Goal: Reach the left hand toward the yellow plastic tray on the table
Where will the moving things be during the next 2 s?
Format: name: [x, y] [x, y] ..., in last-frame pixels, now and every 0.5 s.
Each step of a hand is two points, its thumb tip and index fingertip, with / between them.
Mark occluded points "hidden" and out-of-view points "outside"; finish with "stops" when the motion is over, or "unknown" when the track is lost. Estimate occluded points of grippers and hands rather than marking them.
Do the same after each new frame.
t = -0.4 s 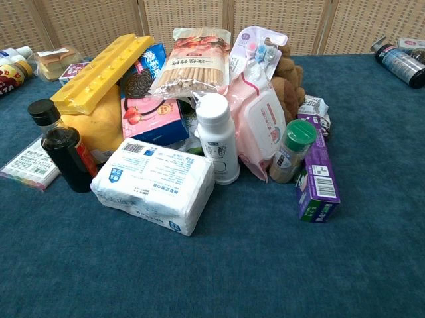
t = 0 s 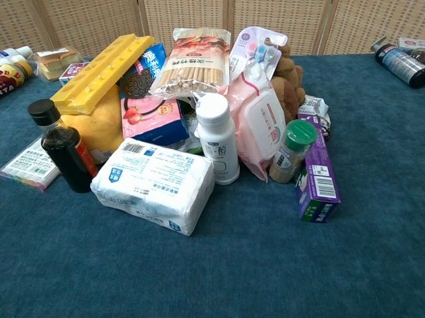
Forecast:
five-fingered robot hand: outside outside [46, 84]/[104, 27] [56, 94]/[125, 48] [66, 104]/[140, 71]

